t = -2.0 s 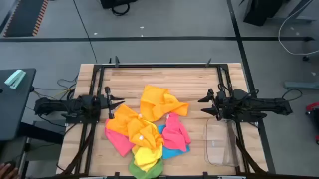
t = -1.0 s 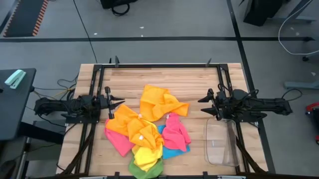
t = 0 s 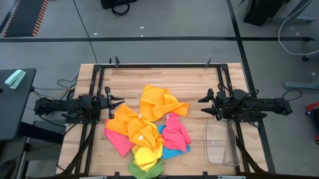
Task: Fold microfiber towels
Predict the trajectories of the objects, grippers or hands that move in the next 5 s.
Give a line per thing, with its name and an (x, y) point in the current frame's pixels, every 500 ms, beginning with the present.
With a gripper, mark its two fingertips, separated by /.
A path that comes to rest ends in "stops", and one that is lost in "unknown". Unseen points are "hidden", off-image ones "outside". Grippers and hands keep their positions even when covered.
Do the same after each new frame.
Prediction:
robot's left gripper: (125, 100)/(126, 102) (125, 99)/(125, 101) (125, 103)/(125, 104) (128, 102)/(129, 103) (131, 98)/(131, 99) (134, 99)/(134, 101) (138, 98)/(139, 101) (145, 92)/(146, 94) (149, 87)/(151, 89) (155, 87)/(156, 91) (156, 94)/(156, 97)
robot's right gripper: (200, 109)/(198, 101) (200, 109)/(198, 101) (200, 109)/(198, 100) (201, 108)/(198, 100) (203, 106)/(199, 98) (194, 103)/(194, 96) (188, 104)/(189, 98) (183, 104)/(184, 96) (179, 101)/(181, 93) (177, 103)/(179, 95) (177, 104)/(178, 96)

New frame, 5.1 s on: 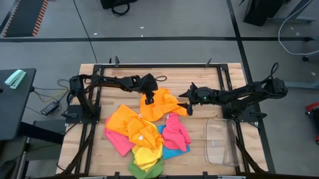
orange microfiber towel: (160, 103) (160, 103) (160, 103) (160, 103) (158, 99) (159, 97) (157, 97) (157, 97) (157, 97) (159, 95) (162, 90)
robot's left gripper: (154, 90)/(155, 94) (147, 84)/(149, 88) (146, 84)/(148, 89) (147, 86)/(147, 87) (147, 78)/(147, 79) (147, 76)/(147, 77) (143, 78)/(143, 79) (142, 75)/(142, 77) (142, 75)/(143, 76) (144, 75)/(144, 76) (146, 70)/(146, 71)
robot's right gripper: (177, 104)/(178, 96) (176, 103)/(178, 95) (176, 104)/(177, 96) (176, 104)/(177, 96) (175, 102)/(176, 94) (168, 99)/(170, 91) (165, 95)/(169, 88) (162, 93)/(164, 87) (165, 90)/(166, 89) (171, 86)/(171, 86) (179, 79)/(179, 79)

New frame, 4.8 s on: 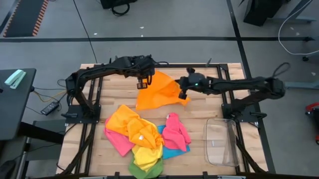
orange microfiber towel: (160, 92) (166, 88) (168, 89) (166, 102) (165, 108) (159, 102) (156, 101) stops
robot's left gripper: (146, 73)/(146, 73) (147, 71)/(148, 71) (150, 80)/(150, 81) (152, 91)/(152, 92) (145, 92)/(145, 93) (136, 86)/(136, 86) (133, 89)/(133, 90) (130, 88)/(131, 89) (130, 87)/(130, 88) (132, 87)/(132, 88) (137, 86)/(137, 86)
robot's right gripper: (176, 80)/(176, 80) (183, 77)/(183, 77) (184, 85)/(184, 85) (187, 96)/(187, 95) (186, 91)/(186, 91) (171, 78)/(171, 78) (163, 79)/(163, 78) (165, 80)/(164, 76) (164, 98)/(162, 92) (164, 111)/(161, 105) (171, 105)/(170, 99)

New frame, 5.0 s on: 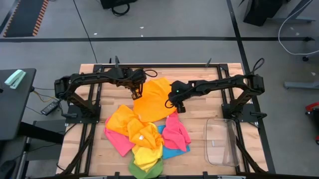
robot's left gripper: (137, 86)/(137, 86) (129, 89)/(130, 90) (131, 91)/(132, 94) (131, 91)/(132, 97) (135, 91)/(136, 96) (134, 93)/(134, 98) (131, 102)/(131, 105) (127, 100)/(126, 106) (124, 100)/(124, 105) (124, 99)/(124, 102) (131, 95)/(131, 95)
robot's right gripper: (171, 105)/(170, 99) (170, 112)/(169, 107) (175, 110)/(174, 105) (176, 104)/(176, 101) (177, 81)/(178, 79) (164, 102)/(164, 99) (164, 113)/(163, 107) (163, 111)/(162, 106) (163, 111)/(162, 106) (163, 111)/(162, 106) (165, 110)/(164, 105)

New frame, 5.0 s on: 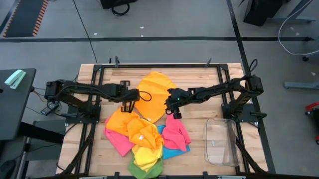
robot's left gripper: (131, 95)/(131, 95) (136, 89)/(136, 89) (136, 85)/(136, 86) (135, 83)/(135, 84) (135, 84)/(135, 85) (135, 84)/(135, 85) (137, 89)/(137, 90) (136, 95)/(136, 96) (132, 101)/(131, 106) (126, 102)/(126, 107) (126, 102)/(125, 105)
robot's right gripper: (165, 110)/(164, 105) (163, 114)/(162, 108) (156, 121)/(155, 115) (151, 123)/(149, 116) (149, 121)/(147, 115) (150, 119)/(149, 117) (154, 112)/(154, 112) (159, 113)/(159, 113) (161, 107)/(161, 107) stops

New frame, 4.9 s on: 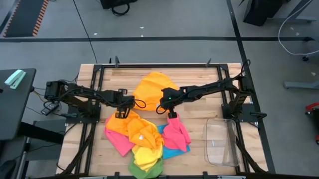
orange microfiber towel: (155, 92) (155, 93) (155, 92) (157, 94) (162, 82) (162, 79) (160, 82) (159, 91) (154, 82) stops
robot's left gripper: (126, 102)/(125, 106) (126, 103)/(126, 103) (128, 99)/(128, 99) (132, 91)/(132, 91) (144, 65)/(144, 65) (145, 56)/(145, 56) (142, 65)/(142, 66) (134, 68)/(134, 68) (131, 62)/(131, 63) (133, 69)/(133, 69) (132, 61)/(132, 61)
robot's right gripper: (162, 107)/(162, 107) (161, 109)/(161, 109) (164, 109)/(164, 109) (171, 102)/(171, 102) (177, 78)/(177, 78) (179, 61)/(179, 61) (180, 72)/(180, 72) (176, 68)/(176, 68) (171, 64)/(171, 64) (171, 66)/(171, 66) (173, 60)/(173, 60)

